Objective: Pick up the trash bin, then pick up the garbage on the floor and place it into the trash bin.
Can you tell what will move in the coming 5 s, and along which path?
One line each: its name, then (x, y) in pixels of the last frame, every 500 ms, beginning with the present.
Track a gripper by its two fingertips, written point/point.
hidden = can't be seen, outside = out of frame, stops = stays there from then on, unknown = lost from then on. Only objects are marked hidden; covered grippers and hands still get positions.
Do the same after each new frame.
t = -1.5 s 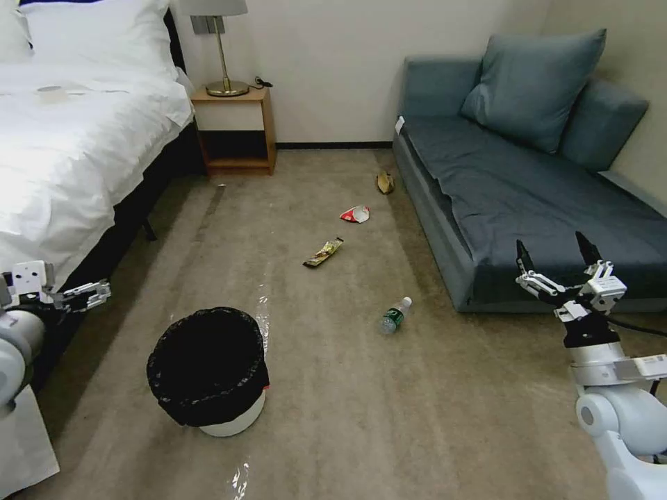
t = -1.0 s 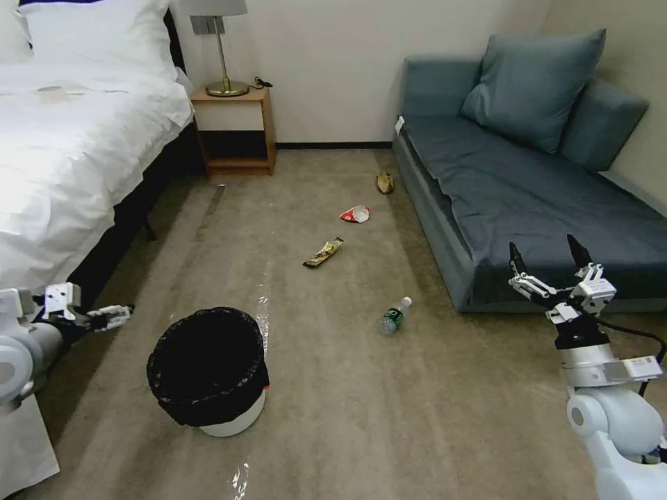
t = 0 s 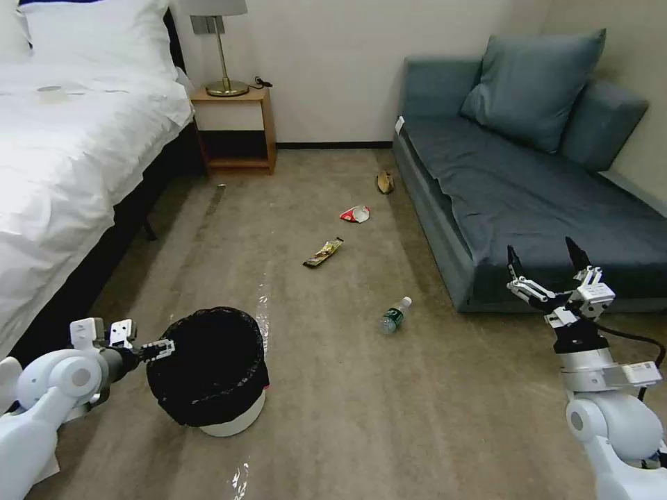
trash bin with black liner: (207, 371) (210, 372) (213, 372) (214, 365) (208, 325) (202, 285) (180, 272) (169, 281) (172, 291) stops
plastic bottle with green label: (395, 317) (395, 317) (395, 317) (395, 317) (395, 317) (395, 317) (395, 317) (395, 317) (395, 317) (396, 325) (400, 343)
gold snack wrapper: (323, 252) (324, 252) (325, 253) (325, 253) (324, 253) (323, 252) (323, 252) (323, 252) (323, 253) (322, 259) (323, 270)
robot's left gripper: (136, 355)/(178, 344) (154, 357)/(191, 345) (172, 358)/(188, 353) (180, 367)/(181, 366) (170, 341)/(171, 341) (158, 258)/(159, 258) (128, 254)/(129, 254) (119, 274)/(120, 274) (128, 285)/(129, 284) (125, 287)/(126, 287) (122, 284)/(123, 284)
robot's right gripper: (568, 240)/(511, 249) (565, 242)/(508, 252) (567, 243)/(510, 252) (570, 242)/(512, 252) (573, 242)/(515, 250) (578, 240)/(520, 244) (581, 244)/(525, 244) (578, 244)/(522, 245) stops

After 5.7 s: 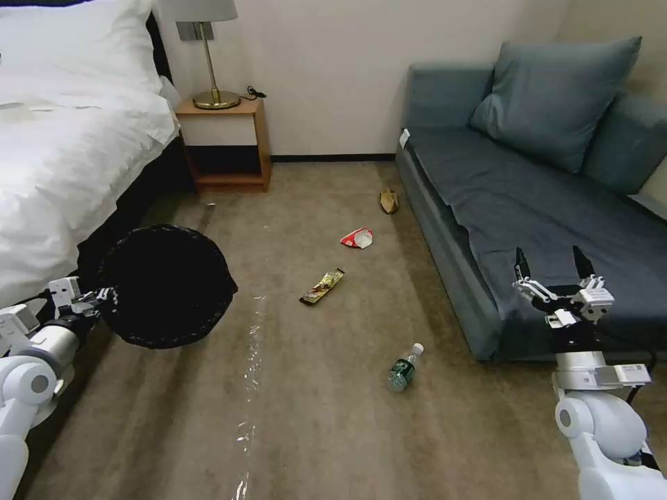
trash bin with black liner: (167, 286) (168, 285) (169, 284) (174, 287) (179, 289) (184, 291) (190, 293) (193, 295) (196, 298) stops
plastic bottle with green label: (404, 369) (411, 391) (415, 412) stops
gold snack wrapper: (322, 286) (323, 300) (323, 314) stops
robot's left gripper: (120, 282)/(121, 281) (121, 280)/(122, 280) (122, 280)/(123, 279) (125, 281)/(126, 281) (133, 286)/(134, 286) (143, 283)/(144, 283) (144, 284)/(145, 284) (149, 285)/(150, 284) (152, 288)/(153, 288) stops
robot's right gripper: (575, 249)/(520, 251) (576, 249)/(521, 252) (573, 250)/(517, 253) (528, 318)/(480, 310) (484, 384)/(443, 366) (467, 385)/(431, 367) (435, 396)/(403, 375) (447, 410)/(413, 389) (433, 415)/(400, 395) (431, 419)/(399, 399) (431, 417)/(408, 403)

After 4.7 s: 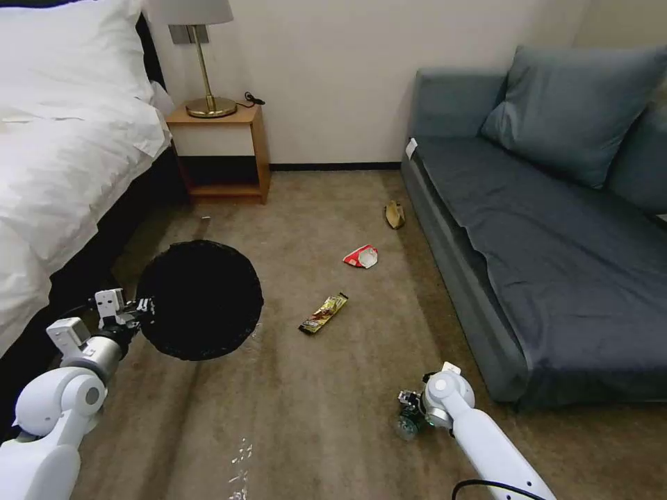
trash bin with black liner: (199, 300) (200, 298) (203, 301) (206, 302) (210, 302) (211, 306) (217, 306) (221, 306) (218, 303) (203, 304) (185, 305)
plastic bottle with green label: (415, 412) (420, 417) (469, 359) (416, 311) (364, 264) (259, 268) (202, 272) (202, 277) (216, 306) (206, 326) (189, 326)
robot's left gripper: (155, 291)/(156, 290) (157, 289)/(158, 288) (159, 290)/(160, 290) (160, 292)/(161, 291) (165, 293)/(166, 293) (168, 297)/(169, 297) (175, 297)/(176, 297) (177, 293)/(178, 293) (177, 291)/(178, 291) (155, 294)/(156, 293) (140, 295)/(141, 295)
robot's right gripper: (433, 420)/(402, 401) (430, 414)/(412, 403) (461, 368)/(453, 363) (457, 238)/(450, 238) (360, 250)/(355, 258) (260, 258)/(255, 267) (187, 259)/(181, 269) (195, 271)/(186, 286) (215, 252)/(194, 290) (290, 160)/(259, 194) (452, 198)/(411, 204)

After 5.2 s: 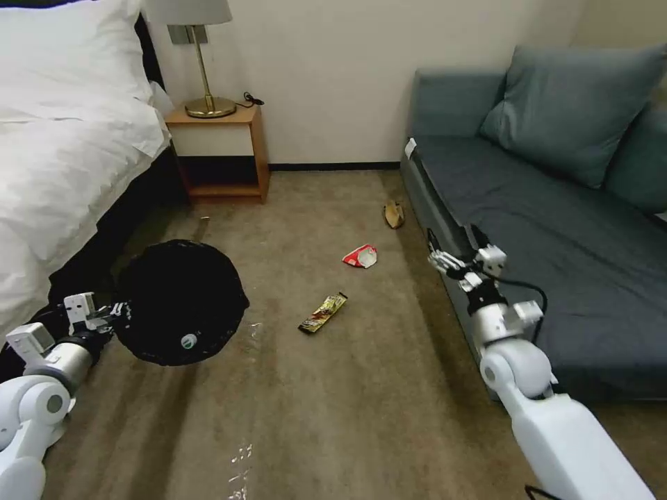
trash bin with black liner: (180, 302) (185, 316) (175, 316) (176, 315) (177, 313) stops
gold snack wrapper: (323, 314) (323, 314) (323, 314) (323, 314) (323, 315) (322, 323) (323, 335) (322, 349) (323, 368) (322, 388) (321, 401)
robot's right gripper: (467, 221)/(425, 226) (480, 251)/(436, 256) (462, 264)/(420, 270) (462, 264)/(420, 271) (458, 268)/(415, 275) (452, 269)/(411, 277) (448, 271)/(407, 279) (447, 272)/(406, 280) (446, 272)/(405, 281) (446, 275)/(405, 284) (446, 268)/(405, 277)

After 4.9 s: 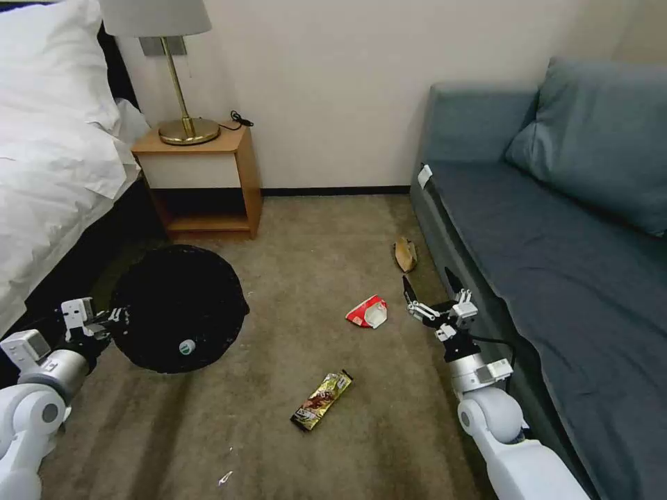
trash bin with black liner: (178, 308) (178, 309) (178, 308) (179, 308) (182, 308) (188, 308) (191, 307) stops
plastic bottle with green label: (183, 331) (183, 331) (183, 331) (184, 330) (187, 329) (193, 329) (195, 328) stops
gold snack wrapper: (321, 401) (322, 400) (322, 403) (322, 427) stops
robot's left gripper: (133, 299)/(134, 299) (132, 300)/(133, 299) (132, 299)/(133, 299) (135, 298)/(136, 298) (137, 297)/(138, 297) (143, 299)/(144, 299) (147, 298)/(148, 297) stops
robot's right gripper: (445, 271)/(405, 280) (445, 260)/(403, 269) (434, 268)/(393, 280) (435, 269)/(394, 281) (423, 300)/(393, 329) (424, 354)/(430, 397) (387, 364)/(404, 402) (346, 372)/(369, 406) (329, 385)/(353, 418) stops

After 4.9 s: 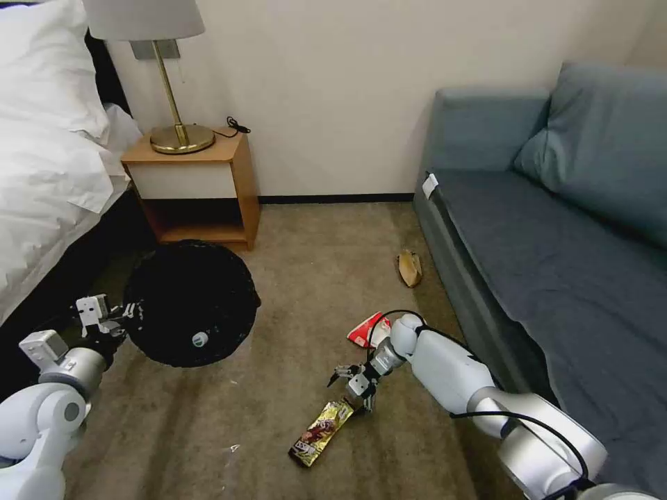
trash bin with black liner: (192, 303) (193, 306) (194, 307) (197, 306) (197, 305) (195, 306) (198, 302) (201, 302) (202, 303) stops
gold snack wrapper: (321, 432) (321, 432) (320, 432) (317, 424) (320, 388) (348, 327) (319, 277) (272, 259) (211, 280) (195, 290) (207, 298)
robot's left gripper: (146, 293)/(147, 293) (147, 295)/(148, 295) (149, 297)/(150, 297) (152, 295)/(153, 295) (152, 295)/(153, 294) (149, 295)/(150, 295) (153, 292)/(153, 292) (157, 292)/(158, 292) (157, 293)/(158, 293) (162, 294)/(162, 294) (163, 293)/(163, 293)
robot's right gripper: (330, 386)/(354, 416) (332, 399)/(357, 429) (332, 398)/(350, 424) (336, 402)/(341, 409) (338, 400)/(338, 400) (385, 340)/(385, 340) (362, 266)/(362, 266) (307, 282)/(307, 282) (231, 309)/(231, 309) (233, 309)/(233, 309) (243, 311)/(243, 312)

